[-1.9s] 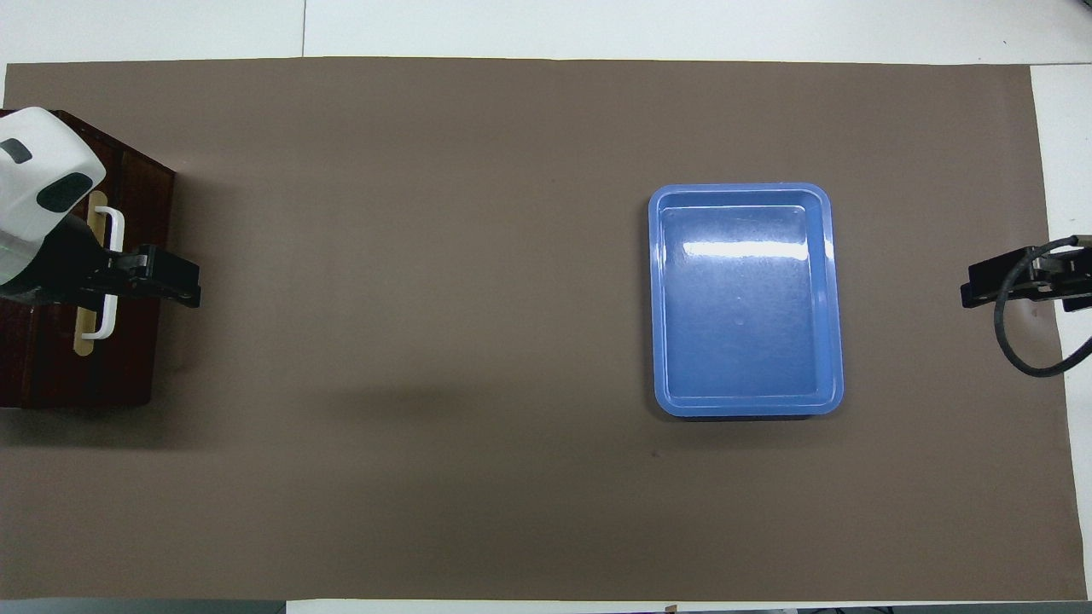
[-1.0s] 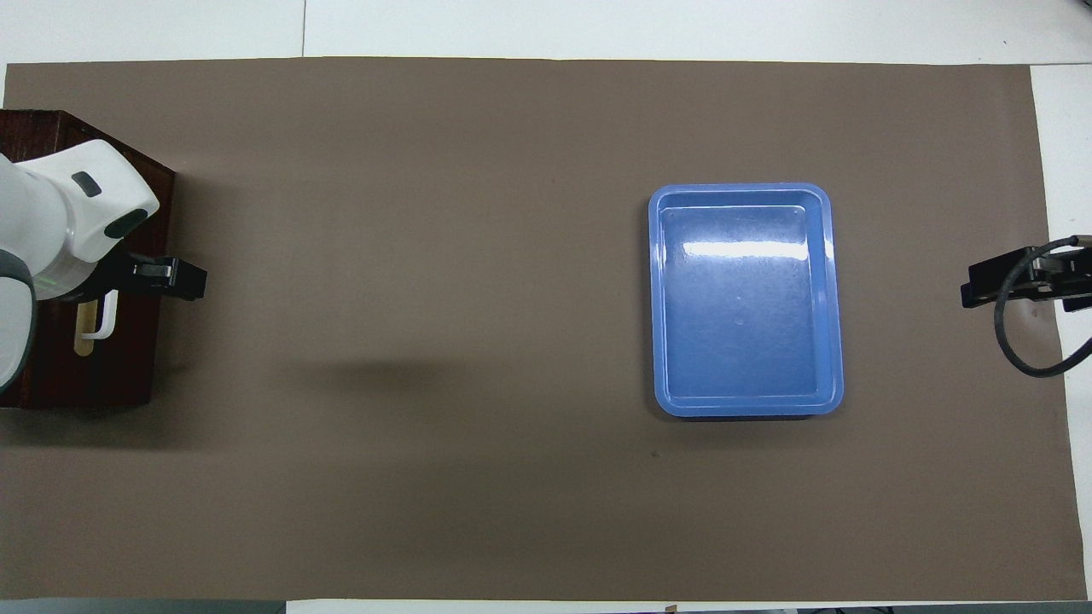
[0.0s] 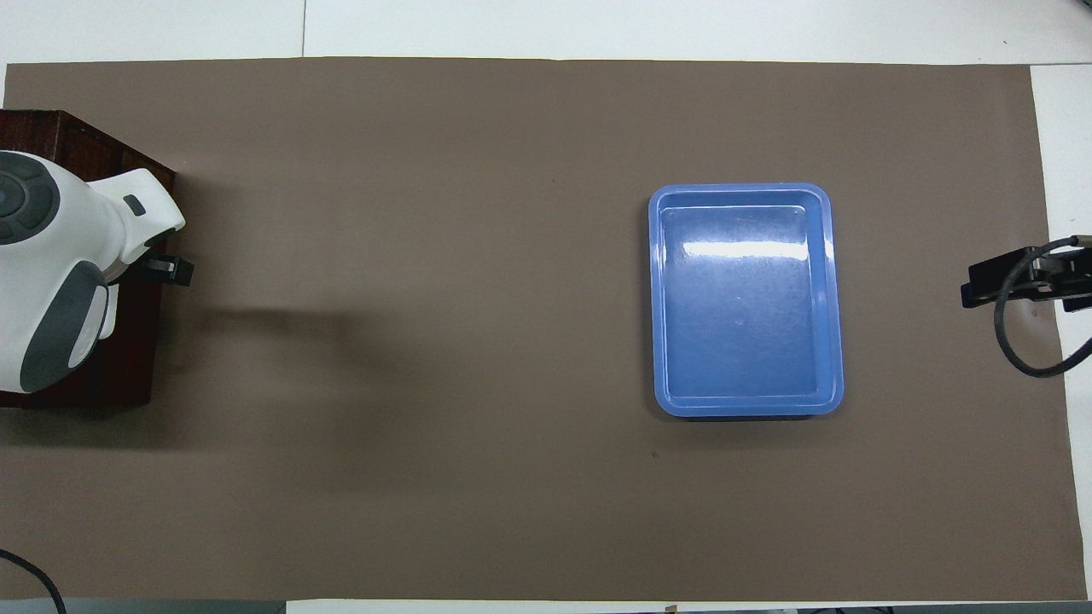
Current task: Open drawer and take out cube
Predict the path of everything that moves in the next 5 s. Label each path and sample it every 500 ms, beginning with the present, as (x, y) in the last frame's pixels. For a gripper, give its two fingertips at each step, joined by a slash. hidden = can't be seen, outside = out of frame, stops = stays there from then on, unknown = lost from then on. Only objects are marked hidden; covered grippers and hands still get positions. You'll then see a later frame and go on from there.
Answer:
wooden drawer with white handle: (34, 263) (34, 263) (57, 263) (93, 263) (114, 263) stops
yellow cube: hidden hidden hidden (113, 259) (126, 259) hidden (135, 259) stops
robot's left gripper: (170, 273)/(91, 258) (190, 284)/(116, 269) (214, 281)/(142, 262) (253, 282)/(184, 258) (277, 284)/(210, 258) (277, 285)/(208, 260) (261, 259)/(178, 248) (178, 219)/(103, 263) (179, 219)/(107, 271) (107, 225)/(55, 293) (130, 209)/(103, 276)

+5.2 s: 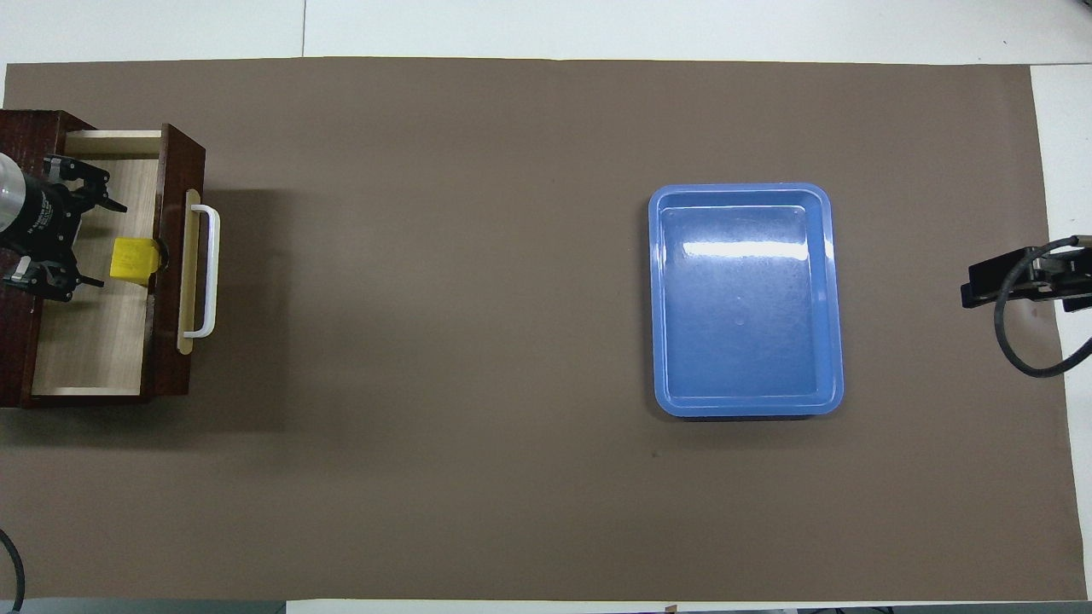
yellow cube: (135, 259) (135, 259) (135, 259) (168, 254) (243, 241) (317, 228) (390, 231) (435, 246) (441, 252) stops
robot's left gripper: (122, 208)/(100, 276) (132, 219)/(116, 286) (142, 229)/(128, 289) (135, 232)/(130, 271) (116, 192)/(114, 235) (299, 195)/(305, 238) (409, 216)/(411, 261) (422, 225)/(422, 269) (429, 230)/(429, 274) stops
robot's right gripper: (1066, 299)/(970, 295) (1066, 299)/(970, 295) (1066, 299)/(970, 295) (1066, 299)/(970, 295) (1065, 302)/(970, 299) (1056, 304)/(961, 300) (944, 346)/(871, 310) (734, 347)/(694, 278) (570, 343)/(553, 270) (502, 316)/(494, 244) (461, 307)/(456, 233)

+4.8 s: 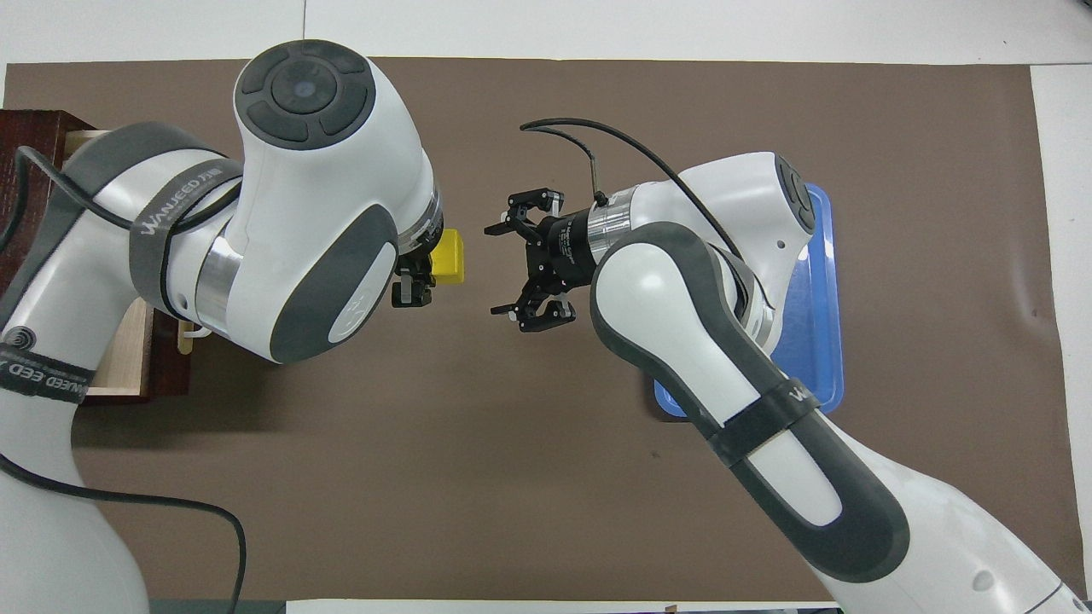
wooden drawer with white handle: (121, 263) (121, 263) (121, 263) (121, 263) (121, 263) (121, 263) (121, 263) (121, 263) (121, 263) (121, 263) (83, 263)
yellow cube: (442, 256) (440, 256) (440, 256) (440, 256) (440, 256) (442, 254) (446, 247) (493, 208) (585, 174) (708, 215) (704, 238)
robot's left gripper: (427, 234)/(426, 278) (426, 235)/(426, 278) (426, 235)/(425, 278) (426, 235)/(425, 278) (426, 235)/(425, 278) (429, 234)/(428, 277) (421, 218)/(420, 281) (385, 209)/(379, 283) (266, 214)/(250, 282) (203, 243)/(184, 309) (135, 239)/(111, 305)
robot's right gripper: (480, 300)/(475, 227) (448, 312)/(442, 237) (446, 310)/(440, 236) (447, 310)/(442, 236) (445, 300)/(443, 240) (446, 282)/(446, 239) (446, 273)/(446, 230) (494, 237)/(496, 194) (644, 202)/(645, 162) (705, 235)/(702, 200) (699, 263)/(694, 230)

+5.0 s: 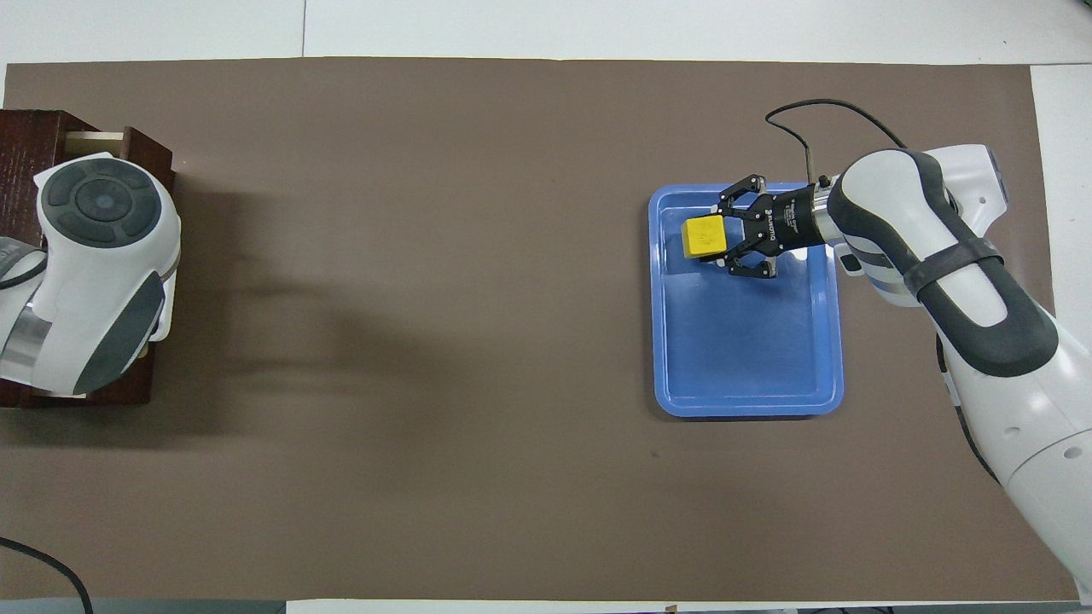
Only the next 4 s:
wooden drawer with white handle: (87, 263) (43, 263) (35, 263) stops
robot's left gripper: (140, 240)/(117, 306) (96, 236)/(70, 303) (124, 232)/(96, 297) (171, 239)/(120, 307) (159, 276)/(74, 320) (120, 291)/(33, 330) (149, 296)/(58, 322) (185, 302)/(96, 316) unknown
robot's right gripper: (699, 262)/(694, 228) (696, 269)/(691, 236) (703, 280)/(694, 223) (726, 257)/(709, 194) (848, 246)/(792, 191) (978, 254)/(888, 251) (1016, 291)/(921, 298) (1032, 299)/(938, 303) unknown

